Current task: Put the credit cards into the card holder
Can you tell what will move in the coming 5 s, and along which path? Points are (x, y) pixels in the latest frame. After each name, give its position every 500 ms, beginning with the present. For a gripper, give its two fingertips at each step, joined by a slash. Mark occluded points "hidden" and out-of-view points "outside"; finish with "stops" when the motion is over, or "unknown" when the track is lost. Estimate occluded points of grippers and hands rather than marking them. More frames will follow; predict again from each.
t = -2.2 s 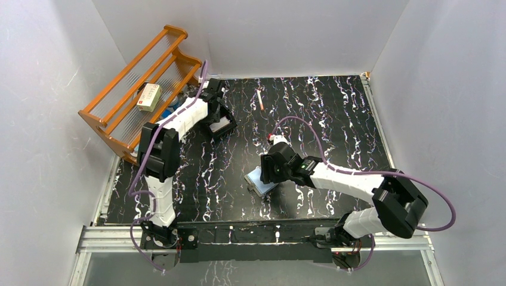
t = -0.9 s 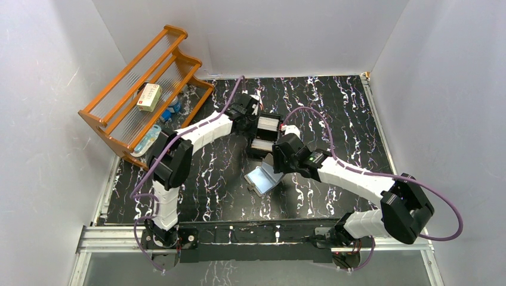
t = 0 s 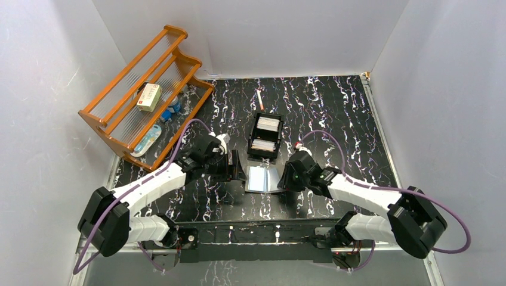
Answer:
black card tray: (266, 136) (266, 136) (266, 136) (266, 136) (266, 136) (266, 136) (266, 136) (266, 136) (266, 140) (281, 158) (283, 162)
card holder with blue sleeves: (263, 179) (263, 179) (263, 180) (262, 180) (256, 179) (249, 182) (248, 186) stops
robot's left gripper: (231, 179)/(245, 178) (239, 181)/(252, 180) (246, 180)/(256, 179) (251, 180)/(251, 180) (240, 177)/(240, 177) (233, 183)/(233, 183) (233, 184)/(233, 184) (234, 183)/(234, 183) (235, 183)/(235, 183) (236, 186)/(236, 186) (238, 186)/(238, 186)
robot's right gripper: (278, 185)/(284, 186) (276, 187)/(281, 189) (276, 188)/(281, 189) (272, 180)/(283, 182) (264, 138)/(277, 131) (269, 122)/(280, 106) (274, 110)/(280, 103) (271, 117)/(275, 113) (285, 129)/(286, 128) (300, 146)/(304, 143) (291, 144)/(303, 138)

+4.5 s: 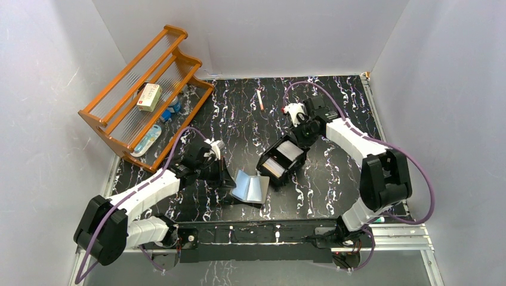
black card tray: (282, 160) (283, 162) (283, 164) (283, 164) (285, 162) (288, 159) (290, 157) (292, 155) stops
robot's right gripper: (299, 145)/(301, 144) (297, 144)/(308, 139) (271, 159)/(286, 145) (276, 167)/(290, 151) (281, 161)/(293, 148) (289, 152)/(302, 142) (292, 150)/(305, 142) (291, 152)/(307, 140) (296, 147)/(307, 138) (294, 148)/(307, 137) (297, 144)/(308, 135)

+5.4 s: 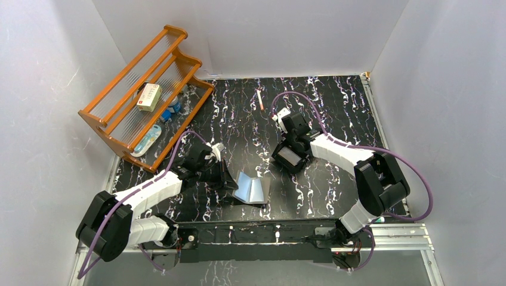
black credit card: hidden hidden hidden (275, 149) (262, 173) (253, 183) (258, 187) (258, 188) (258, 190) stops
robot's left gripper: (237, 187)/(238, 187) (239, 186)/(239, 186) (242, 185)/(242, 185) (245, 186)/(246, 186) (242, 189)/(242, 189) (242, 191)/(242, 191) (239, 196)/(239, 196) stops
robot's right gripper: (301, 142)/(305, 138) (301, 140)/(304, 137) (296, 136)/(296, 136) (277, 149)/(277, 149) (263, 172)/(263, 172) (257, 180)/(257, 180) (262, 186)/(262, 186) (261, 186)/(261, 186) (261, 189)/(261, 189) (259, 191)/(259, 191) (260, 188)/(267, 189)

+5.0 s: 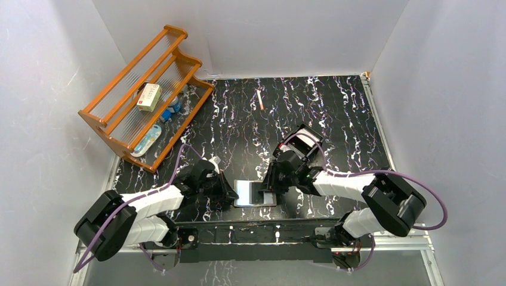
black credit card: (257, 193) (257, 193) (259, 193) (260, 193) (262, 194) (263, 194) (265, 195) stops
robot's left gripper: (237, 197)/(238, 197) (237, 198)/(238, 198) (238, 198)/(238, 198) (240, 198)/(240, 198) (243, 197)/(244, 196) (246, 194)/(247, 194) (247, 194)/(247, 194) (249, 194)/(249, 194) stops
robot's right gripper: (260, 188)/(266, 189) (256, 189)/(263, 190) (250, 189)/(255, 190) (252, 190)/(256, 191) (250, 191)/(255, 193) (257, 190)/(260, 190) stops

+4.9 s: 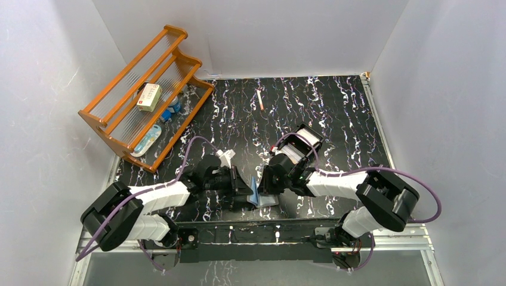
black credit card: hidden hidden hidden hidden hidden hidden hidden hidden (289, 130) (272, 165) (263, 184)
robot's left gripper: (252, 192)/(253, 192) (247, 188)/(247, 188) (248, 195)/(248, 195) (248, 196)/(248, 195) (248, 197)/(248, 197) (249, 198)/(249, 198) (249, 198)/(249, 197) (247, 198)/(247, 198) (248, 196)/(248, 196) (246, 195)/(249, 194) (242, 199)/(242, 199)
robot's right gripper: (257, 191)/(261, 191) (263, 182)/(269, 182) (277, 152)/(289, 150) (297, 143)/(311, 137) (299, 143)/(311, 135) (304, 143)/(314, 136) (306, 139)/(313, 134) (307, 137)/(308, 137) (294, 136)/(294, 136) (275, 172)/(275, 172) (265, 183)/(265, 183)

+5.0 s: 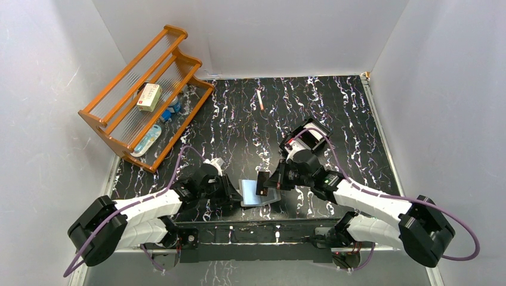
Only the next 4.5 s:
robot's right gripper: (265, 184)/(265, 184) (265, 187)/(265, 187) (263, 189)/(263, 189) (261, 190)/(261, 190) (263, 193)/(263, 193) (259, 193)/(260, 193) (260, 191)/(270, 191) (258, 190)/(271, 191) (248, 190)/(260, 191) (246, 191)/(257, 191)

